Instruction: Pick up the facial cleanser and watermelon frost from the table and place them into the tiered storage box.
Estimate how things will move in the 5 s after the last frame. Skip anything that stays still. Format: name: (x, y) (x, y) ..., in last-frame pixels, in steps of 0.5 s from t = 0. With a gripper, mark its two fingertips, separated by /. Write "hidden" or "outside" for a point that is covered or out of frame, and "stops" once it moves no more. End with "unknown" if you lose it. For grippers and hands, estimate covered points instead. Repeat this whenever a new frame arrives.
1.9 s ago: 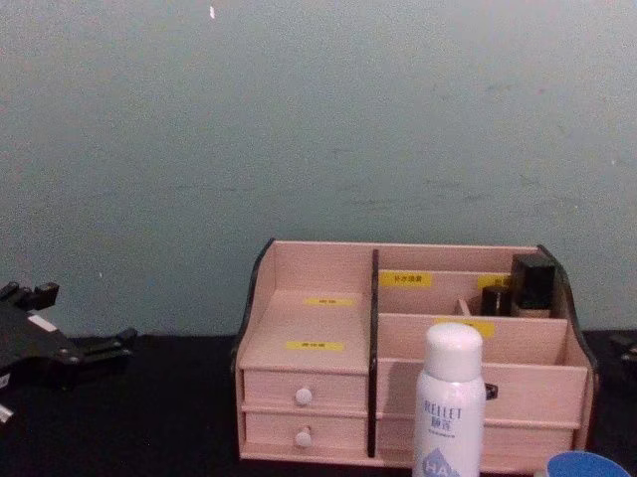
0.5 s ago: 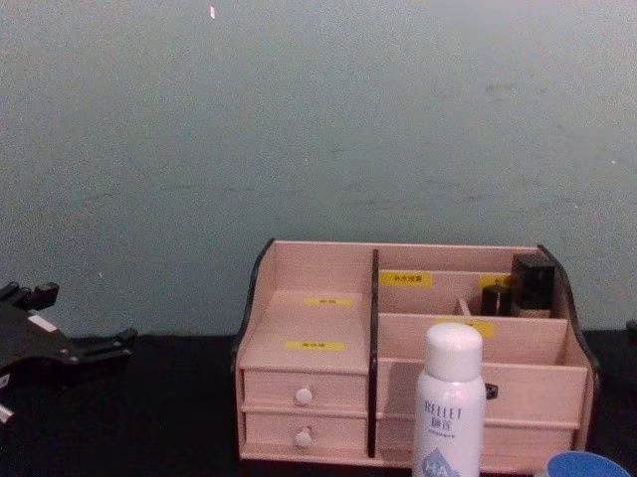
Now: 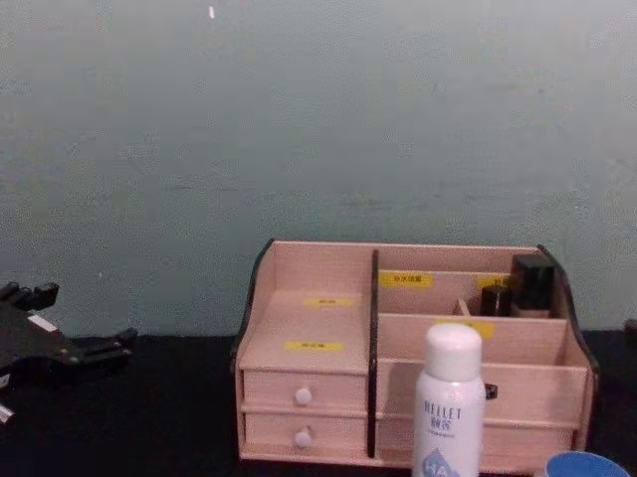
white spray bottle: (449, 430) (449, 430) (449, 430) (449, 430) (449, 430) (449, 430) (449, 430) (451, 400) (454, 363) (457, 326) (456, 214)
robot's right gripper: (632, 335)/outside (562, 397)/(614, 332) (498, 441)/(544, 377) (443, 441)/(493, 384) (416, 427)/(468, 375) (412, 425)/(465, 375) (414, 424)/(465, 375) (423, 413)/(454, 383) (423, 410)/(454, 380) (437, 323)/(466, 301) (435, 181)/(469, 169)

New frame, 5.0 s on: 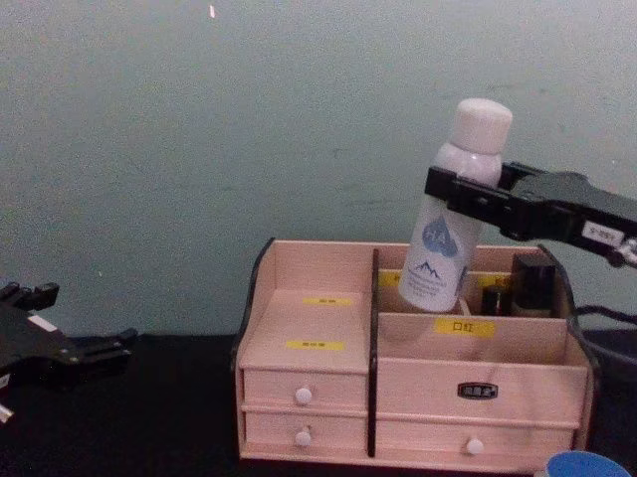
white spray bottle: (456, 206) (443, 208) (435, 224) (436, 251) (438, 268) (436, 278) (432, 286) stops
robot's right gripper: (435, 178)/(469, 167) (420, 179)/(457, 165) (411, 207)/(447, 192) (413, 230)/(449, 216) (415, 252)/(450, 239) (414, 252)/(449, 239) (405, 256)/(459, 235) (405, 251)/(465, 227) (443, 225)/(504, 197) (517, 278)/(574, 235) (567, 405)/(615, 349)

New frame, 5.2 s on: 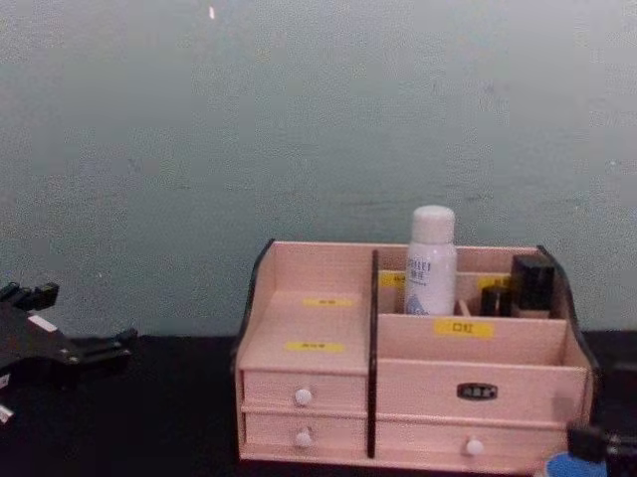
clear jar with blue lid: (576, 475) (576, 475) (576, 475) (576, 475) (576, 475) (576, 475) (576, 475) (576, 475) (576, 475) (571, 475) (542, 461)
robot's right gripper: (575, 439)/(621, 379) outside/(621, 426) outside/(625, 443) outside/(623, 456) outside/(618, 460) outside/(615, 462) outside/(616, 461) outside/(608, 468) outside/(608, 468) outside/(600, 466) (547, 472)/(573, 426)

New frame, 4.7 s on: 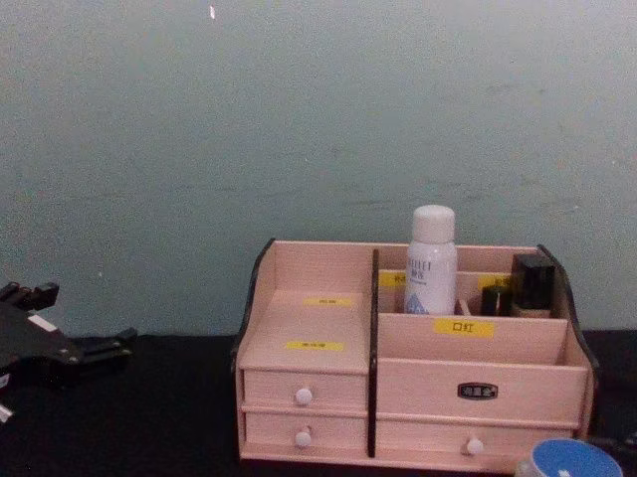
clear jar with blue lid: (564, 475) (527, 451) (468, 378) (409, 333) (350, 289) (326, 288) (321, 296) (320, 300) (316, 304) stops
robot's right gripper: outside/(593, 454) (523, 448)/(548, 403) (461, 371)/(487, 329) (385, 311)/(415, 272) (334, 278)/(367, 246) (310, 278)/(345, 250) (306, 288)/(341, 263) (309, 286)/(346, 263) (308, 286)/(344, 262) (303, 290)/(350, 259) (302, 289)/(352, 255)

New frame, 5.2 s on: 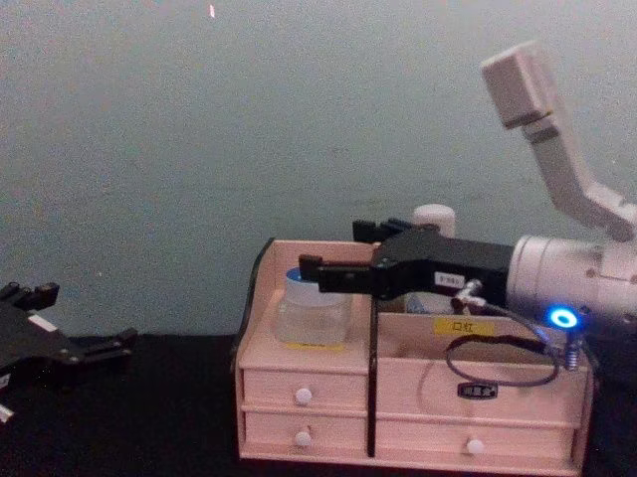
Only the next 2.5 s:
robot's right gripper: (306, 266)/(357, 230) (358, 309)/(407, 258) (547, 295)/(609, 258) outside outside (635, 368)/outside

